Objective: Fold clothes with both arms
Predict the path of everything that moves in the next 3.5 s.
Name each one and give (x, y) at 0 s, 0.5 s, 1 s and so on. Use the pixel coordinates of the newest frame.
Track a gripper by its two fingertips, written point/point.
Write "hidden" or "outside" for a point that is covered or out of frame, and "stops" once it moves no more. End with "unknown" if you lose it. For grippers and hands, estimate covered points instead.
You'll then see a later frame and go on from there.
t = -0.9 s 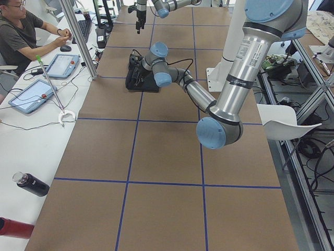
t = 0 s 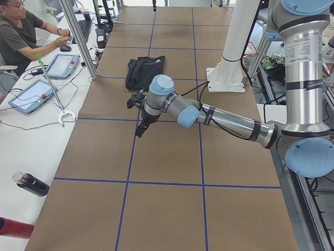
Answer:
robot's left gripper: (139, 137)/(149, 124) (143, 156)/(152, 141) (143, 159)/(151, 144) (146, 161)/(154, 145) stops

